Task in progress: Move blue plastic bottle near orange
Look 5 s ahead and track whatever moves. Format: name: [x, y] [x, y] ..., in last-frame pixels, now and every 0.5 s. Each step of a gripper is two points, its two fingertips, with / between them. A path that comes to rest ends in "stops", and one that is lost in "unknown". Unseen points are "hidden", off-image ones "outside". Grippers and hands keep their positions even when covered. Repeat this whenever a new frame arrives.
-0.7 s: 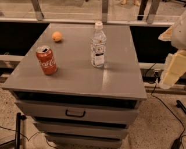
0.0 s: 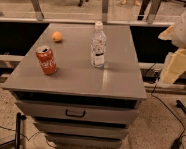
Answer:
robot gripper with yellow fingers: [162, 85]/[160, 37] [158, 82]/[169, 44] [154, 79]/[178, 52] [148, 72]/[174, 47] [142, 66]/[169, 42] [129, 65]/[156, 41] [115, 62]/[142, 39] [104, 60]/[132, 38] [96, 59]/[124, 39] [91, 57]/[117, 40] [86, 55]/[109, 40]

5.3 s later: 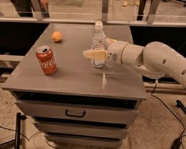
clear plastic bottle with white cap: [98, 46] [98, 45] [98, 36] [97, 25] [88, 19] [79, 15] [76, 15] [71, 17] [67, 20] [64, 23] [61, 26]
robot gripper with yellow fingers: [84, 54]/[103, 40] [86, 49]/[94, 41] [87, 40]/[94, 33] [87, 29]/[94, 23] [78, 22]/[85, 17] [70, 18]/[76, 13] [67, 18]/[73, 13] [62, 19]/[68, 15] [58, 22]/[65, 17] [55, 25]/[61, 20] [53, 28]/[59, 23]

